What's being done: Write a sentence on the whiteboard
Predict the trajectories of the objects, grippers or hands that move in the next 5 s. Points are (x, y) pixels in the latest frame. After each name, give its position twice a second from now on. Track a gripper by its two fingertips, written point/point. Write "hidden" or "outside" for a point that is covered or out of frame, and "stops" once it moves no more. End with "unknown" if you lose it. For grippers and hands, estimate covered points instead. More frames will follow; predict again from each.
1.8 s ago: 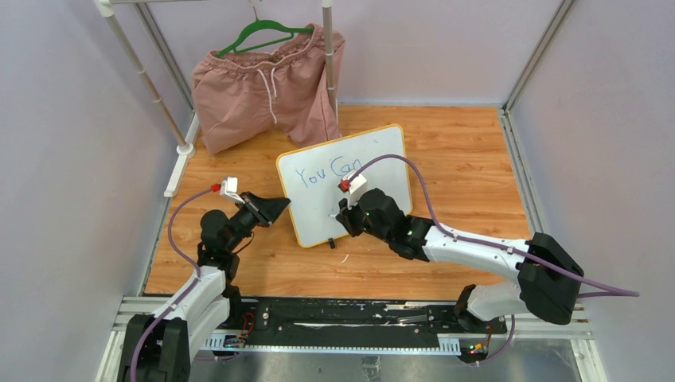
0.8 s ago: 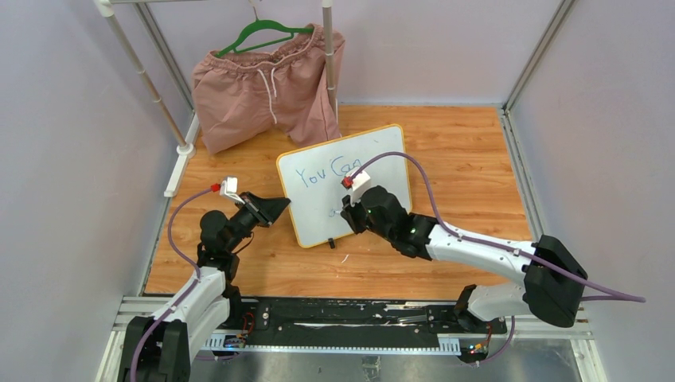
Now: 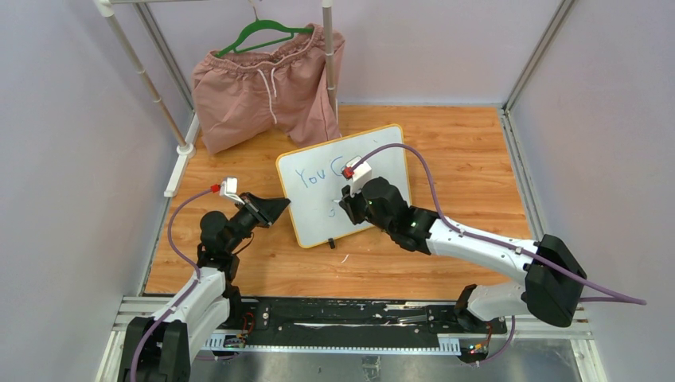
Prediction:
white marker pen: (346, 205) (345, 210) (349, 210) (353, 209) (356, 211) (355, 212) stops
robot's right gripper: (342, 201)/(344, 200) (342, 206)/(344, 205) (344, 211)/(346, 210) (347, 208)/(349, 207) (352, 205)/(354, 204) (350, 208)/(352, 207) (349, 210)/(351, 208) (347, 212)/(349, 211) (346, 216)/(348, 214) (350, 217)/(352, 216) (351, 212)/(353, 210)

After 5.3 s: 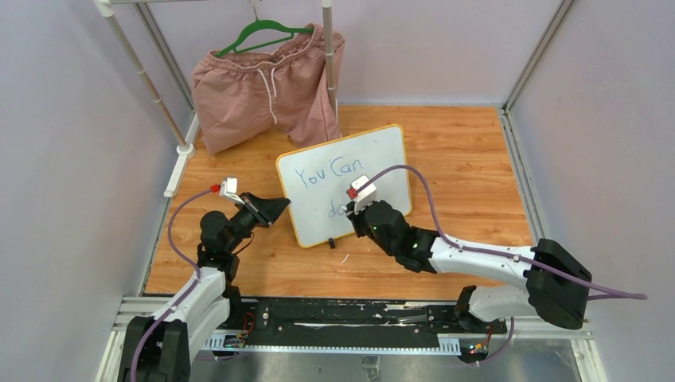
white marker pen: (353, 214) (352, 214) (354, 216) (370, 202) (364, 204) (364, 205) (364, 206) (365, 212) (370, 216) (369, 216) (364, 215)
robot's right gripper: (348, 209)/(350, 208) (345, 210)/(347, 209) (347, 211)/(349, 210) (366, 196)/(368, 195) (359, 200)/(361, 199) (360, 201)/(363, 200) (361, 203)/(363, 202) (362, 208)/(364, 207) (367, 213)/(369, 212) (363, 214)/(365, 212) (360, 211)/(362, 210)

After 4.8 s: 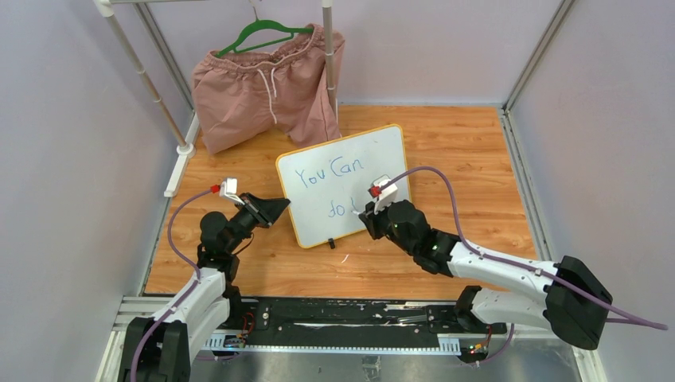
white marker pen: (365, 216) (364, 213) (366, 212) (369, 208) (372, 204) (371, 200) (372, 204) (373, 208) stops
robot's right gripper: (361, 214)/(363, 212) (360, 210)/(362, 209) (362, 208)/(364, 207) (365, 205)/(367, 204) (368, 199)/(370, 198) (368, 195)/(370, 195) (367, 197)/(369, 196) (370, 207)/(372, 206) (372, 213)/(374, 212) (371, 211)/(373, 210) (371, 208)/(373, 207)

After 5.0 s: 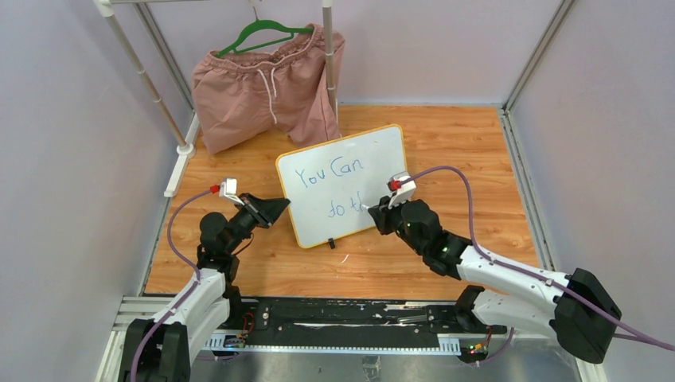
white marker pen: (374, 211) (375, 208) (376, 206) (378, 207) (380, 213) (385, 210) (384, 203) stops
robot's right gripper: (371, 207)/(373, 207) (371, 204)/(373, 203) (373, 203)/(375, 202) (375, 203)/(377, 202) (376, 209)/(378, 208) (382, 206)/(384, 206) (381, 199)/(383, 198) stops

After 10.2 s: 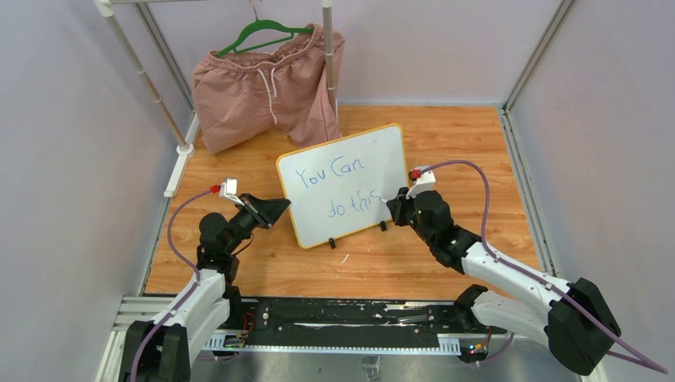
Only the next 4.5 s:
white marker pen: (392, 205) (392, 206) (389, 208) (388, 210) (395, 207) (406, 209) (404, 210) (399, 207) stops
robot's right gripper: (390, 201)/(392, 201) (389, 203)/(391, 202) (386, 206)/(388, 205) (383, 208)/(385, 207) (392, 204)/(394, 204) (408, 209)/(411, 208) (402, 205)/(404, 205) (395, 202)/(398, 202) stops

